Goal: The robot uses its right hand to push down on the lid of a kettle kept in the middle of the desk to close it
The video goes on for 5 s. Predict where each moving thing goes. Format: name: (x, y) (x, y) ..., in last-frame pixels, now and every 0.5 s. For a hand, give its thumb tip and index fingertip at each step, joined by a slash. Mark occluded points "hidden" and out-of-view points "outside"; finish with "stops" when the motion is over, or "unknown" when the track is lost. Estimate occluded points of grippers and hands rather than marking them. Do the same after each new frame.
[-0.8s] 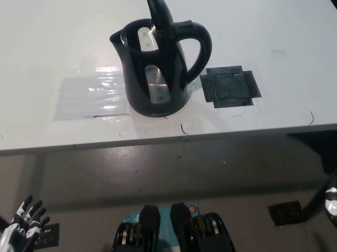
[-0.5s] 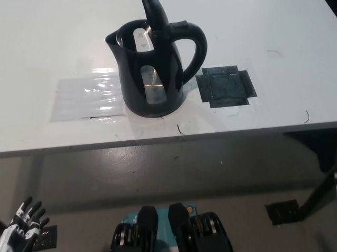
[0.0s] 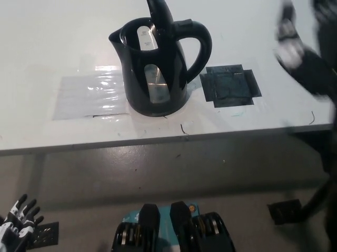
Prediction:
black kettle lid: (161, 15) (161, 15) (161, 15) (159, 14) (149, 22) (144, 28) (144, 32) (148, 33) (145, 31) stops
left robot hand: (42, 218)/(26, 195) (41, 224)/(25, 201) (47, 228)/(25, 214) (48, 230)/(26, 218) (56, 245)/(42, 228) (53, 240)/(58, 231) (51, 232)/(66, 234) (53, 232)/(64, 236) (51, 237)/(61, 242) (48, 234)/(59, 241) (43, 235)/(45, 235)
right robot hand: (287, 2)/(316, 0) outside outside outside (114, 0)/(129, 0) (110, 2)/(124, 0) (103, 13)/(115, 0) (95, 28)/(107, 0) (102, 14)/(124, 0) (178, 34)/(200, 7) (241, 62)/(263, 26)

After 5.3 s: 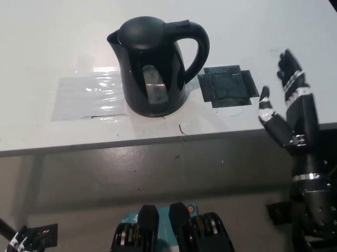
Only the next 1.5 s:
left robot hand: (38, 238)/(25, 227) (42, 235)/(25, 214) (45, 233)/(27, 212) (43, 233)/(25, 211)
right robot hand: (265, 87)/(287, 49) (272, 140)/(286, 110) (290, 145)/(306, 118) (292, 154)/(306, 130)

